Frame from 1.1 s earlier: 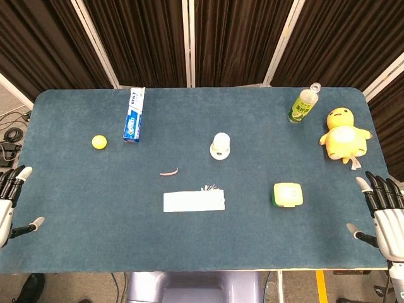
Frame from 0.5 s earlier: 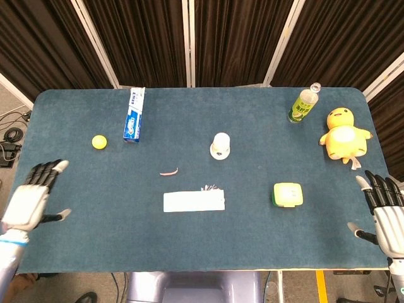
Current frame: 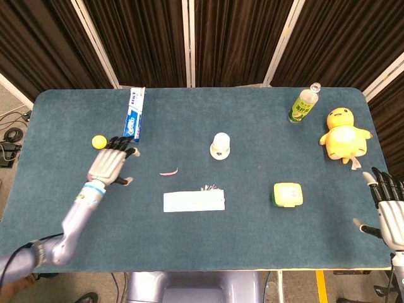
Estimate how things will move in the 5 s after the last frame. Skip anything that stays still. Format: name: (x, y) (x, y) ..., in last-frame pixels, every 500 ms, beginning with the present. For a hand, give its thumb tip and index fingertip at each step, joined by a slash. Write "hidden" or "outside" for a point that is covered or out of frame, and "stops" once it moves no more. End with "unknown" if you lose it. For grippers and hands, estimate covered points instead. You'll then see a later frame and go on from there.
thin curved pink strip: (169, 173) (169, 173) (169, 173) (169, 174) (174, 179) (182, 186) (186, 189) hidden hidden hidden hidden
left robot hand: (131, 179)/(138, 154) (156, 176)/(161, 160) (163, 177)/(167, 169) (163, 177)/(166, 172) (167, 179)/(170, 175) (176, 187)/(180, 184) (179, 195)/(188, 185) (177, 200)/(194, 173) (163, 184)/(178, 144) (98, 171)/(98, 123) (57, 190)/(46, 140)
right robot hand: (355, 220)/(364, 173) (356, 218)/(366, 172) (358, 218)/(368, 171) (359, 217)/(369, 170) (359, 217)/(369, 170) (358, 217)/(369, 170) (359, 217)/(370, 170) (360, 217)/(370, 170) (357, 219)/(367, 172) (332, 216)/(330, 171) (279, 212)/(258, 177)

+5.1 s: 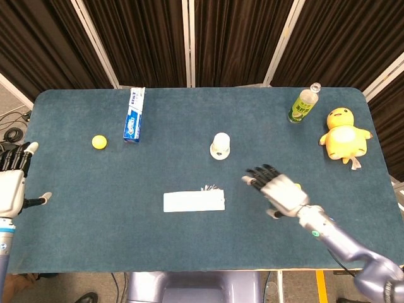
right robot hand: (268, 211)/(243, 178) (220, 211)/(194, 190) (203, 212)/(186, 198) (196, 208)/(189, 203) (197, 207)/(192, 204) (199, 207)/(195, 205) (203, 207)/(199, 204) (205, 207)/(200, 205) (203, 210)/(199, 208) stops

